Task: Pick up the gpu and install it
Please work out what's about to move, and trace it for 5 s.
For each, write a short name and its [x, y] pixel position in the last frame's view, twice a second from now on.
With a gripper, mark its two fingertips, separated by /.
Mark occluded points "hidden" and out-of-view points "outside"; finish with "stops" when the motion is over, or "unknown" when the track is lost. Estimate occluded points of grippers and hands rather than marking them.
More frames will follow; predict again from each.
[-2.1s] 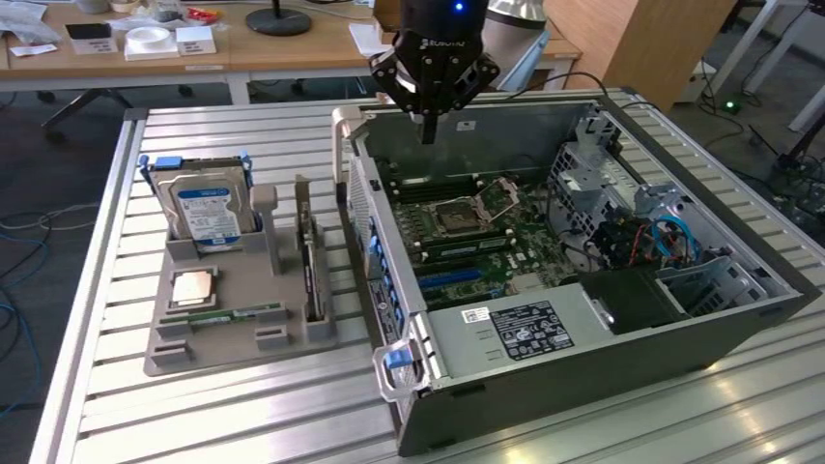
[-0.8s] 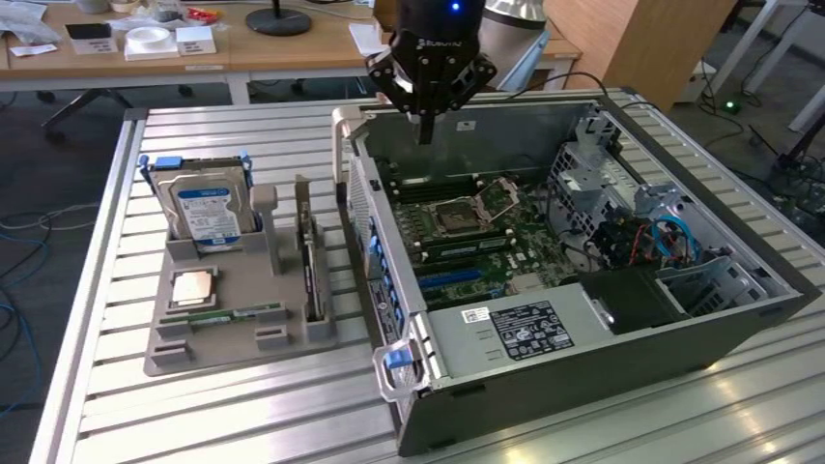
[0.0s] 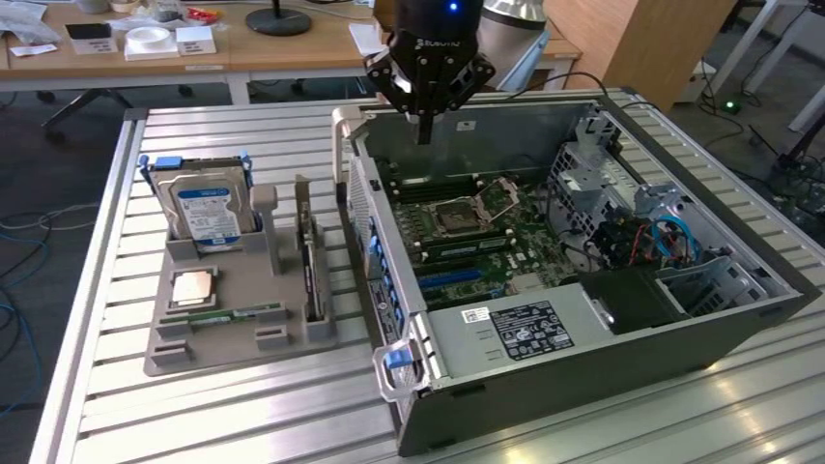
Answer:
gripper: [420, 140]/[420, 140] [418, 140]/[418, 140] [415, 140]/[415, 141] [412, 141]/[411, 141] [409, 141]/[408, 141] [406, 141]/[405, 141] [403, 142]/[402, 142] [400, 142]/[400, 142] stops

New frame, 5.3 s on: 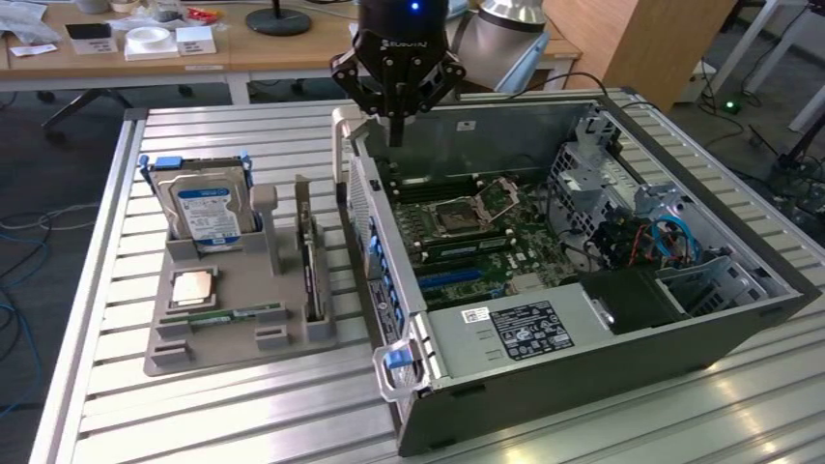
gripper: [393, 143]/[393, 143] [391, 143]/[391, 143] [389, 143]/[388, 143] [386, 143]/[386, 143] [384, 143]/[383, 143] [381, 144]/[381, 144] [379, 144]/[378, 144] [373, 144]/[373, 144] [366, 145]/[365, 145] [359, 146]/[358, 146] [352, 146]/[351, 146]

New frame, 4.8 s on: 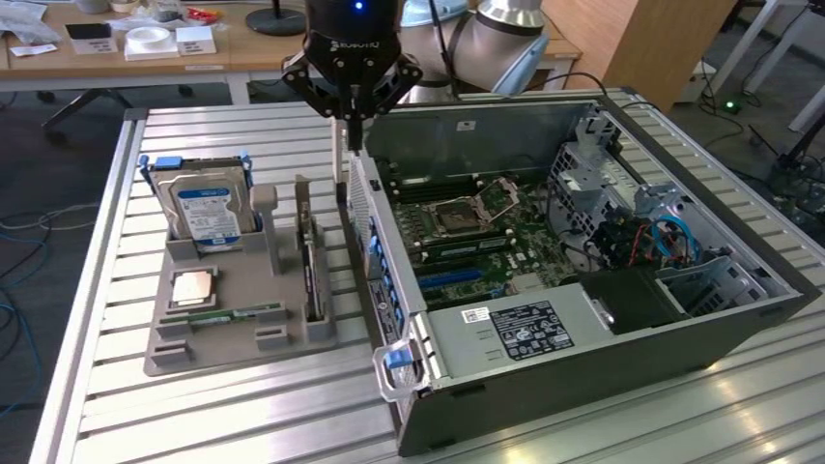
gripper: [354, 146]/[354, 146] [348, 146]/[348, 146] [343, 147]/[343, 147] [338, 147]/[338, 147] [334, 148]/[333, 148] [330, 148]/[330, 148] [326, 149]/[325, 149] [323, 149]/[322, 149] [320, 149]/[319, 149] [314, 150]/[314, 150] [308, 151]/[307, 151]

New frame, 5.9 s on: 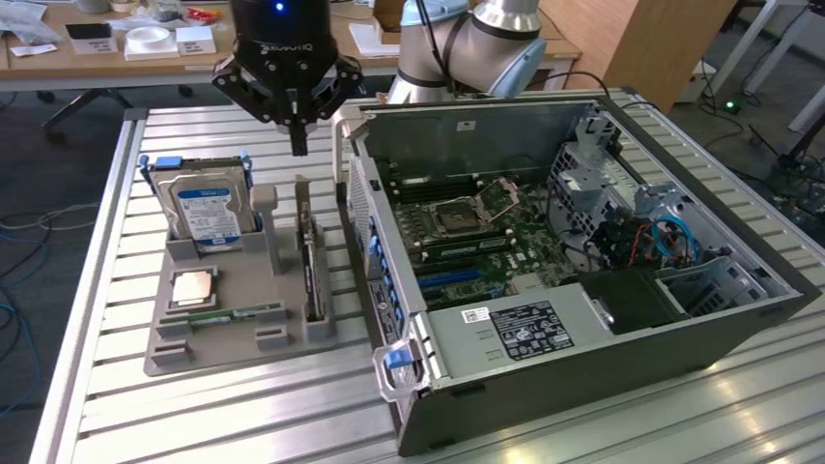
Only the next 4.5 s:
gripper: [300, 152]/[299, 152] [296, 152]/[296, 152] [297, 156]/[296, 156] [298, 162]/[297, 162] [298, 169]/[297, 169] [298, 174]/[297, 174] [293, 175]/[292, 175] [286, 177]/[286, 177] stops

